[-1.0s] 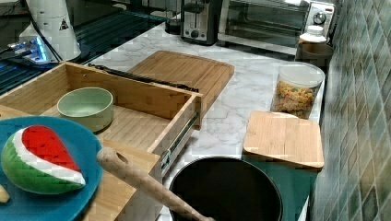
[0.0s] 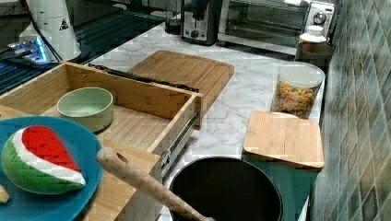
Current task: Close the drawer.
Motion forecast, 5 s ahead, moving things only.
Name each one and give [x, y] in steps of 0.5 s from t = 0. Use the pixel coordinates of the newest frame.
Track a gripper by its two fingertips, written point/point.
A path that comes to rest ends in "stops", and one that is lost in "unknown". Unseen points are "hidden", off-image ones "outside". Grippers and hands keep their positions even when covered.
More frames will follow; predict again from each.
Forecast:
wooden drawer with black handle: [105, 120] [105, 120] [105, 120] [105, 120] [105, 120] [102, 122] [96, 127] [88, 133] [71, 149] [53, 166] [35, 182]
light green bowl: [86, 109] [86, 109] [86, 109] [86, 109] [86, 109] [83, 110] [79, 114] [75, 116] hidden hidden hidden
robot gripper: [197, 20]/[199, 18] [190, 32]/[192, 30] [183, 44]/[186, 42] [177, 56]/[179, 54] [173, 66]/[175, 64] [161, 75]/[164, 73] [144, 83]/[147, 81] [128, 92]/[131, 90] [116, 107]/[119, 104] [103, 121]/[107, 118] [91, 136]/[95, 132]

